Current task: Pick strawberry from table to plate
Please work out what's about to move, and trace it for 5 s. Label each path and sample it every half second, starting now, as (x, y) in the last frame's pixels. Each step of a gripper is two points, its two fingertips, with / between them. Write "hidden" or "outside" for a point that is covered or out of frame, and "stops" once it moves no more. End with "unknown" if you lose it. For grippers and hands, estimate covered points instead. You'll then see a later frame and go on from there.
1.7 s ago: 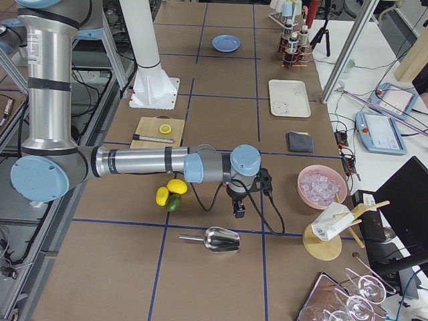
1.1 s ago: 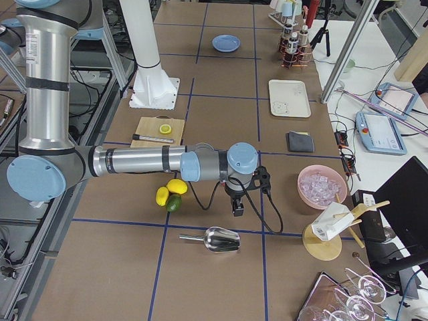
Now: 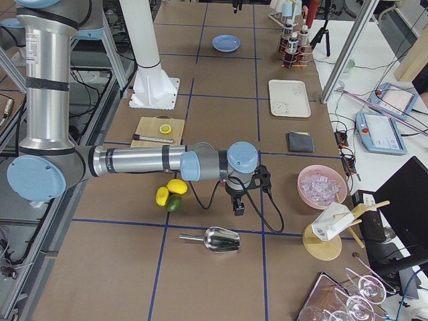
blue plate: (226, 43) (226, 43) (226, 43) (226, 43) (229, 50) (232, 57) (235, 64) (230, 81) (226, 93) stops
robot's left gripper: (238, 13)/(234, 16) (234, 28)/(230, 31) (230, 35)/(227, 39) (230, 37)/(226, 41) (228, 40)/(227, 41) (232, 41)/(232, 41) (234, 56)/(234, 56) (225, 80)/(225, 81) (222, 86)/(222, 87) (221, 87)/(221, 87) (224, 81)/(225, 84)
robot's right gripper: (231, 188)/(236, 210) (232, 187)/(236, 209) (231, 187)/(236, 209) (232, 187)/(237, 209) (232, 186)/(238, 208) (232, 186)/(238, 208) (231, 187)/(237, 209) (228, 189)/(235, 210) (227, 187)/(234, 208) (227, 185)/(234, 207) (227, 178)/(231, 199)

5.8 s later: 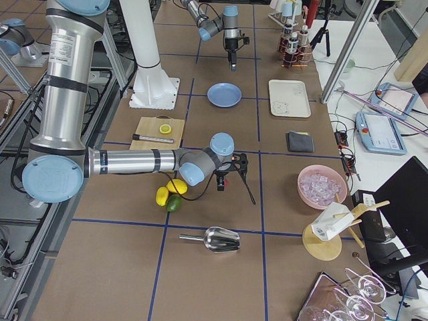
red strawberry: (225, 183) (225, 183) hidden hidden hidden hidden hidden (223, 90) (223, 92) stops
robot's left gripper: (230, 71)/(232, 73) (230, 71)/(232, 73) (230, 71)/(232, 74) (230, 71)/(232, 74) (230, 71)/(232, 73) (230, 71)/(232, 73) (234, 64)/(235, 67) (234, 56)/(235, 58) stops
robot's right gripper: (220, 170)/(221, 187) (221, 172)/(221, 188) (224, 175)/(224, 189) (224, 181)/(224, 187) (227, 165)/(227, 171) (228, 120)/(227, 125) (222, 91)/(220, 96) (224, 88)/(222, 92) (224, 92)/(222, 96) stops

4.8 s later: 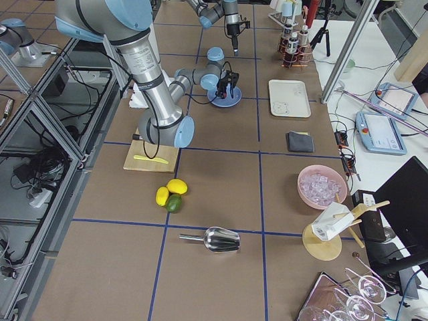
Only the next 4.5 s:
robot's left gripper: (234, 56)/(235, 58) (234, 56)/(235, 58) (235, 54)/(235, 56) (239, 36)/(236, 40) (244, 7)/(238, 14) outside/(234, 3) outside/(230, 4) outside/(229, 1) stops
robot's right gripper: (224, 94)/(222, 98) (225, 93)/(222, 100) (227, 84)/(222, 96) (234, 97)/(230, 112) (240, 140)/(241, 159) (235, 164)/(239, 185) (232, 166)/(237, 187) (228, 177)/(234, 198) (227, 183)/(232, 205) (226, 185)/(230, 207)

